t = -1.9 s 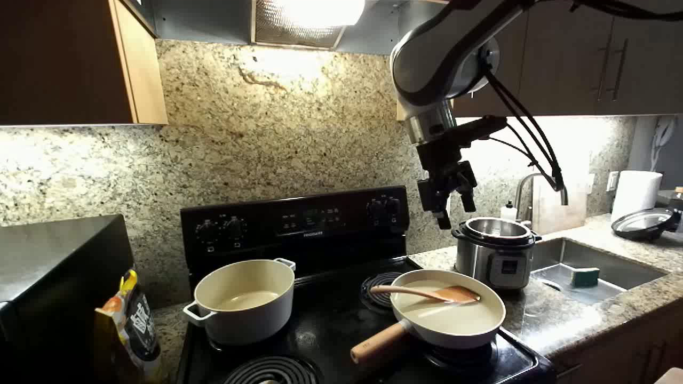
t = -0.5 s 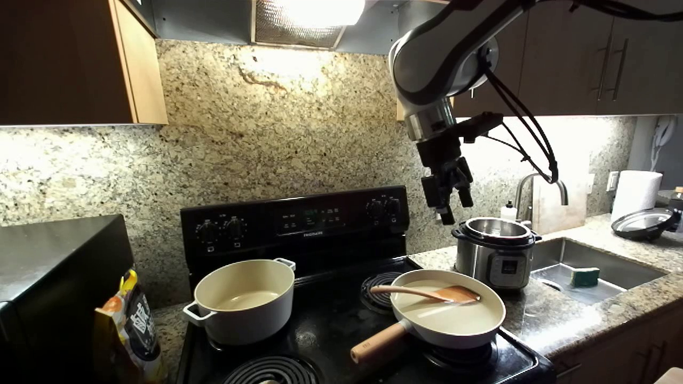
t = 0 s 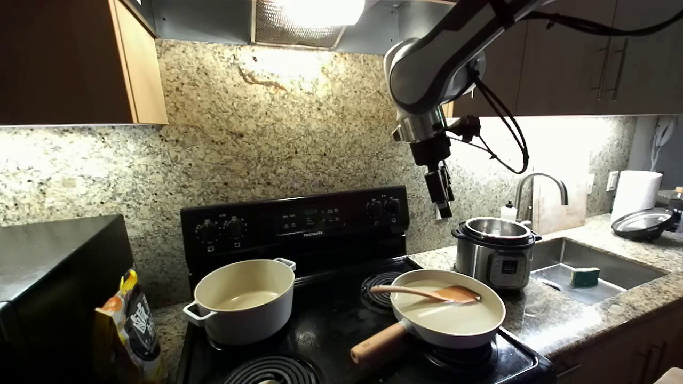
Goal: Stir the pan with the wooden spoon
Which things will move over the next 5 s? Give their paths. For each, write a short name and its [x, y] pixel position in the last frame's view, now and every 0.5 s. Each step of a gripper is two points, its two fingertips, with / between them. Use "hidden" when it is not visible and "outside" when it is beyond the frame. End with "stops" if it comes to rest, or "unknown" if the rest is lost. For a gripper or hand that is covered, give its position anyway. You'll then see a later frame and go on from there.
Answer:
gripper: [451, 201]/[448, 217] [412, 213]/[418, 230] [398, 216]/[404, 234] [385, 221]/[394, 240] [363, 245]/[374, 265] [356, 254]/[367, 274] [365, 278]/[373, 294] [365, 284]/[370, 299] [375, 286]/[380, 302] [376, 282]/[381, 299] [379, 290]/[383, 298]

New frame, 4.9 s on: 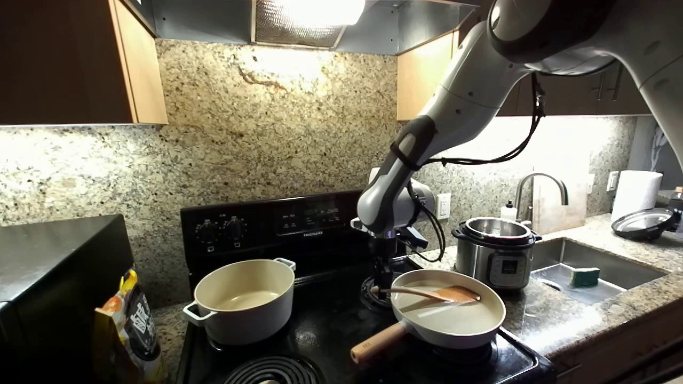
wooden spoon: [434, 294] [433, 294] [430, 290] [410, 286] [398, 288] [404, 296] [412, 296] [419, 290] [426, 284] [396, 277] [374, 271]
gripper: [378, 288]/[382, 299] [379, 293]/[381, 299] [375, 288]/[378, 294] [359, 279]/[363, 286] [338, 290]/[342, 297] [343, 293]/[346, 300] [356, 293]/[358, 301] [376, 283]/[377, 291] [376, 273]/[379, 279] [347, 266]/[351, 273] [331, 273]/[335, 280]

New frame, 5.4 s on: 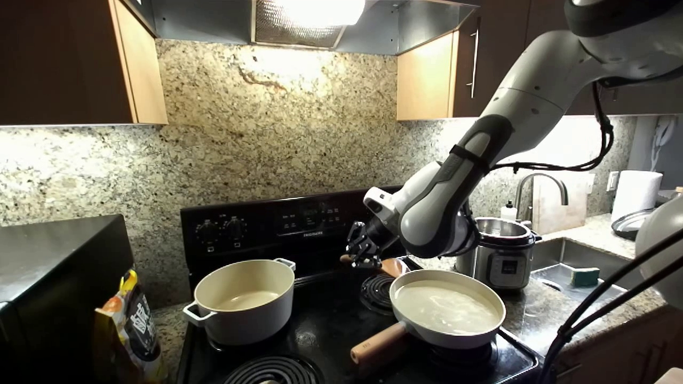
wooden spoon: [384, 265] [391, 236] [401, 254] [407, 285] [396, 293] [403, 295] [416, 298] [419, 293] [404, 278] [396, 283] [403, 296]
gripper: [343, 259]/[346, 268] [344, 221]/[347, 230] [350, 246]/[353, 255] [354, 276]/[356, 284] [339, 282]/[341, 290] [336, 289]/[337, 298] [354, 282]/[355, 290] [364, 282]/[366, 289] [353, 271]/[357, 278] [342, 283]/[347, 290] [345, 285]/[348, 294]

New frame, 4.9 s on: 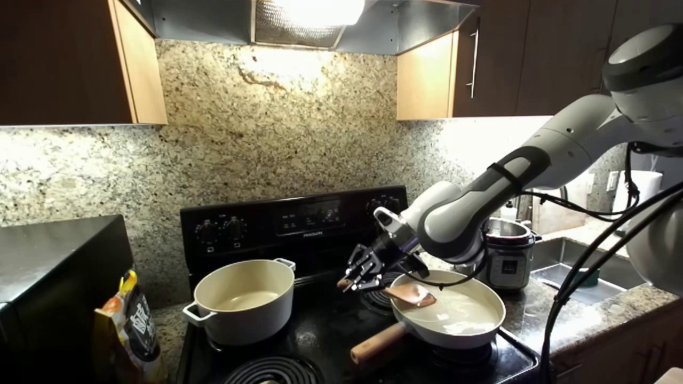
wooden spoon: [397, 292] [419, 303] [433, 304] [441, 309] [449, 309] [449, 300] [442, 290] [433, 286] [417, 292] [428, 297] [433, 301]
gripper: [342, 285]/[345, 293] [358, 289]/[360, 298] [372, 288]/[373, 296] [379, 297]/[382, 305] [386, 298]/[389, 305] [382, 292]/[384, 298] [374, 293]/[377, 300] [372, 289]/[376, 295] [360, 293]/[364, 300] [370, 297]/[373, 304] [372, 294]/[375, 301]

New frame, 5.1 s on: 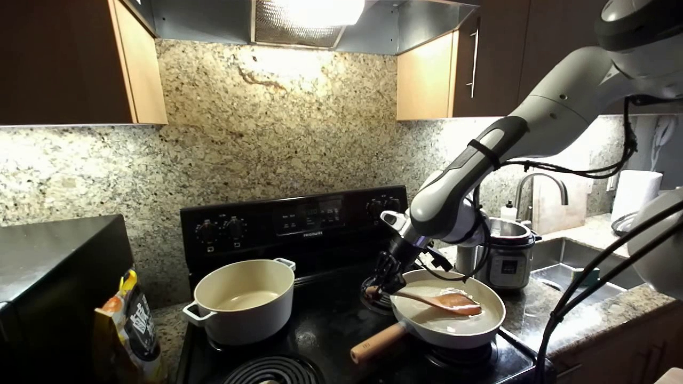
wooden spoon: [434, 302] [446, 302] [437, 293] [417, 288] [399, 290] [400, 293] [419, 299] [427, 298] [424, 292] [414, 282] [406, 285]
gripper: [373, 292]/[375, 299] [382, 290]/[382, 296] [375, 280]/[376, 287] [360, 278]/[362, 285] [344, 281]/[346, 290] [341, 284]/[343, 293] [362, 278]/[363, 286] [372, 282]/[373, 290] [374, 278]/[376, 287] [363, 268]/[366, 275] [352, 278]/[355, 285]

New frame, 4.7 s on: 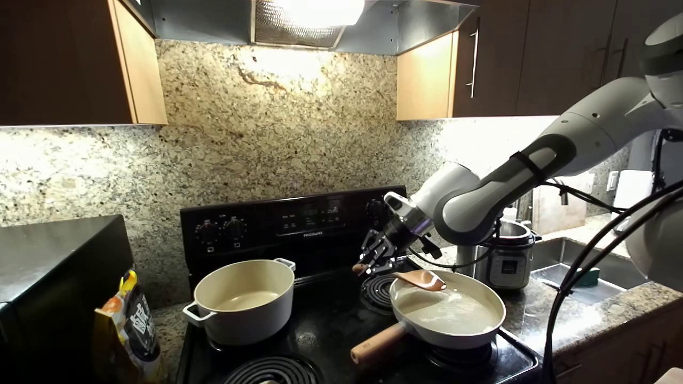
wooden spoon: [408, 277] [405, 292] [420, 306] [430, 309] [432, 306] [430, 304] [428, 303] [414, 307] [415, 302] [414, 285] [406, 270]
gripper: [357, 269]/[361, 277] [350, 287]/[353, 295] [359, 295]/[361, 303] [369, 294]/[370, 302] [371, 291]/[373, 299] [373, 288]/[374, 296] [373, 289]/[374, 297] [355, 303]/[359, 313] [364, 291]/[368, 300] [367, 266]/[371, 273] [368, 252]/[374, 259]

